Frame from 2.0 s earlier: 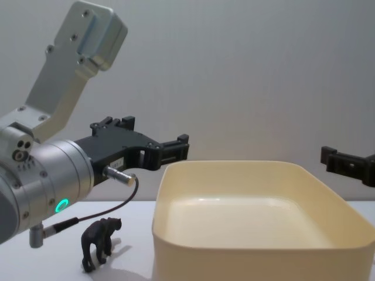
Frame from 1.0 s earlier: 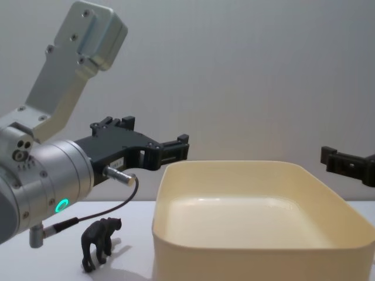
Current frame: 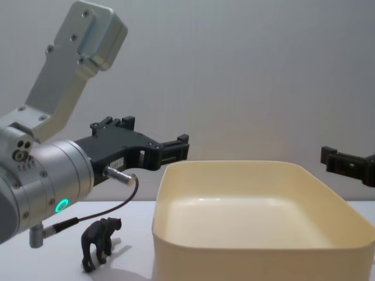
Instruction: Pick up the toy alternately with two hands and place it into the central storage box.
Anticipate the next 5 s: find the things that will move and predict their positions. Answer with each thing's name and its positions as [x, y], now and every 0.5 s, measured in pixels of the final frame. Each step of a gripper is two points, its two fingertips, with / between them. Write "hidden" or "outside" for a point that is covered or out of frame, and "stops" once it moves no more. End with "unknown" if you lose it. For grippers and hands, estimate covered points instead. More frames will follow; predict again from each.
orange striped toy tiger: hidden hidden hidden hidden hidden hidden [374, 221] [374, 203] [365, 159] [337, 141] [297, 231]
right gripper: [325, 155]/[374, 151] [337, 158]/[374, 154] outside outside outside outside outside outside outside [322, 128]/[342, 123] [274, 130]/[306, 122]

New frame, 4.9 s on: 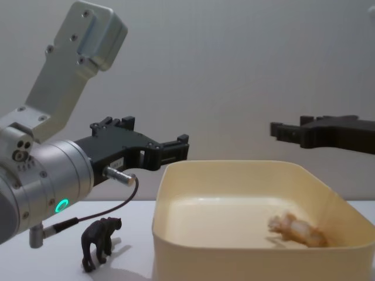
tan toy cow: hidden hidden hidden hidden hidden hidden hidden hidden hidden [351, 124] [287, 152]
right gripper: [274, 130]/[304, 122] [274, 129]/[315, 118] [351, 123]/[374, 114] outside outside outside outside outside outside [340, 129]/[358, 125] [281, 117]/[307, 115]

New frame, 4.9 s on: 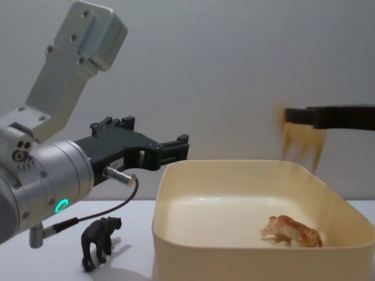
tan toy cow: [301, 135] [233, 219] stops
black toy panther: [100, 241] [100, 241] [100, 241] [100, 241] [100, 241] [100, 241] [100, 241] [99, 240] [99, 234] [99, 206] [114, 176]
left gripper: [129, 122]/[184, 142] [129, 122]/[184, 142] [122, 134]/[177, 151] [115, 147]/[171, 161] [101, 166]/[158, 176] [84, 194]/[141, 202] [72, 217]/[130, 224] [82, 228]/[120, 232] [94, 228]/[113, 231] [95, 200]/[113, 204] [110, 171]/[128, 176]
right gripper: [287, 115]/[311, 114] [257, 122]/[292, 118] [288, 112]/[324, 110] [319, 103]/[356, 102] [340, 96]/[374, 96] [342, 95]/[374, 96] stops

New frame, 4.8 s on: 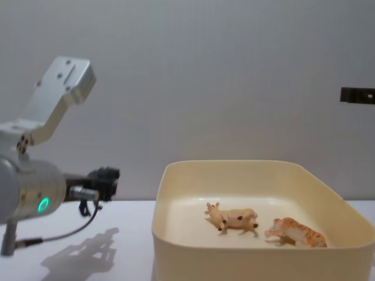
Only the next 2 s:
tan toy cow: [233, 219] [233, 219] [233, 219] [246, 214] [246, 215]
black toy panther: [99, 188] [137, 158] [175, 127] [190, 229] [192, 229]
left gripper: [95, 183]/[113, 187] [133, 153]/[151, 159] [171, 124]/[188, 130] [209, 112]/[236, 134] [230, 109]/[261, 146]

